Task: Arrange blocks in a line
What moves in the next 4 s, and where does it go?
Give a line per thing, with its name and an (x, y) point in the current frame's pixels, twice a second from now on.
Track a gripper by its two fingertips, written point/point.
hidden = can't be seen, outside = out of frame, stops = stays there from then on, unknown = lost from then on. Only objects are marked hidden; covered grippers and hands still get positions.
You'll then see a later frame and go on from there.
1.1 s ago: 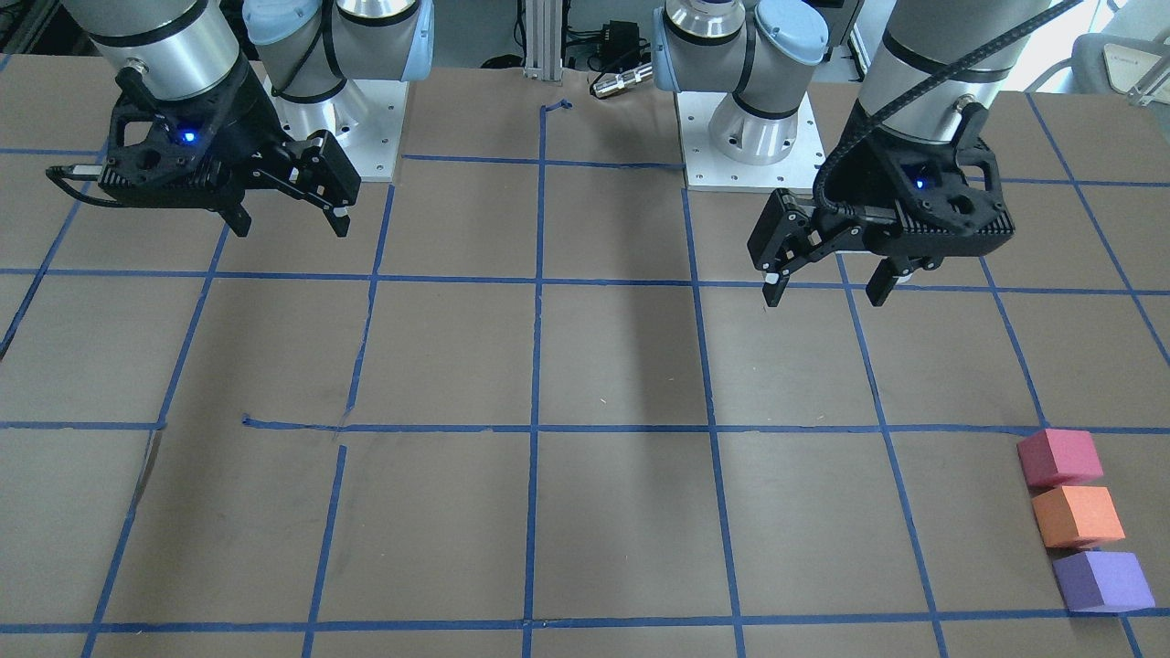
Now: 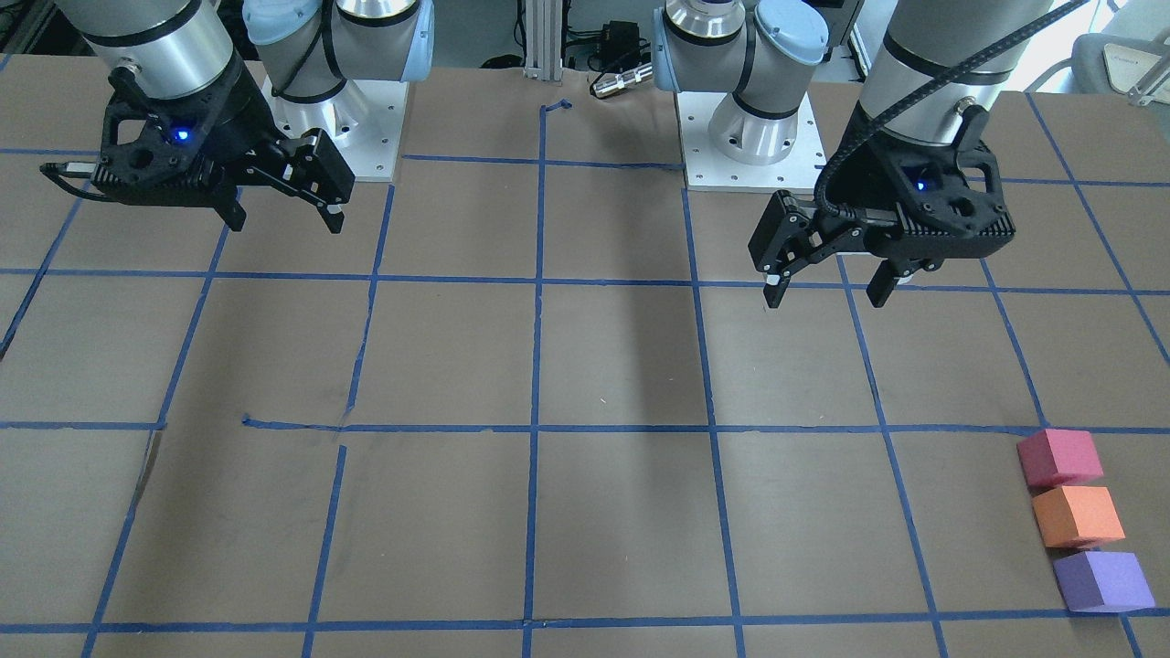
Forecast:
robot's left gripper: (868, 300)/(774, 302) (867, 300)/(773, 302) (863, 302)/(770, 304) (863, 304)/(770, 305) (860, 305)/(768, 306) (841, 312)/(749, 308) (866, 311)/(773, 313) (878, 309)/(782, 311) (876, 294)/(779, 295)
robot's right gripper: (335, 226)/(245, 224) (330, 228)/(241, 225) (330, 235)/(239, 233) (326, 231)/(233, 229) (323, 235)/(230, 233) (321, 240)/(227, 238) (317, 243)/(223, 240) stops

